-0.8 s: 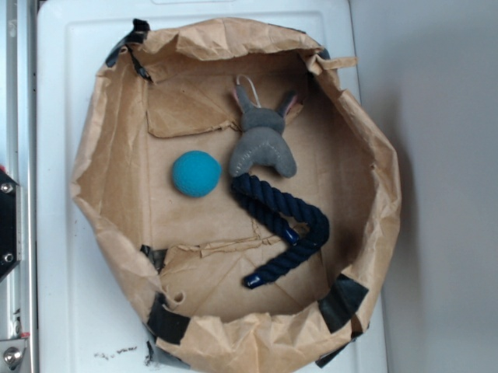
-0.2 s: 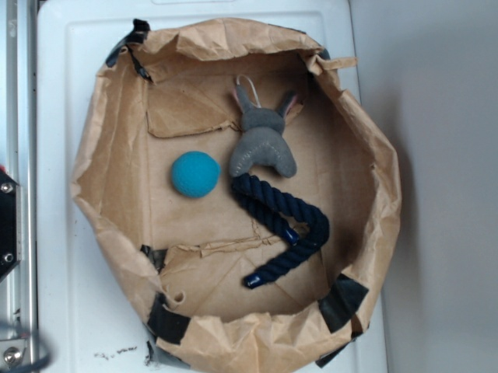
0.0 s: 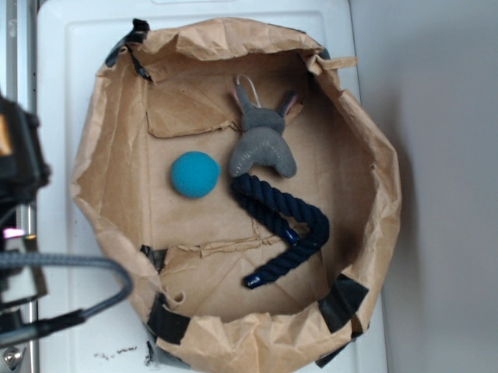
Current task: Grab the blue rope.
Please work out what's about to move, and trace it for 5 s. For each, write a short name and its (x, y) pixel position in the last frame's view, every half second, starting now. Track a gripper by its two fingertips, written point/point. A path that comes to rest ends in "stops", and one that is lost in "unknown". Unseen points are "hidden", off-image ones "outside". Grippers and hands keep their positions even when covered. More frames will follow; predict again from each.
black robot gripper: outside outside outside outside (249, 132)/(311, 144) (285, 161)/(347, 160) (292, 166)/(354, 162) (279, 180)/(338, 189) (276, 210)/(331, 221) (280, 215)/(316, 223) (292, 210)/(317, 216)

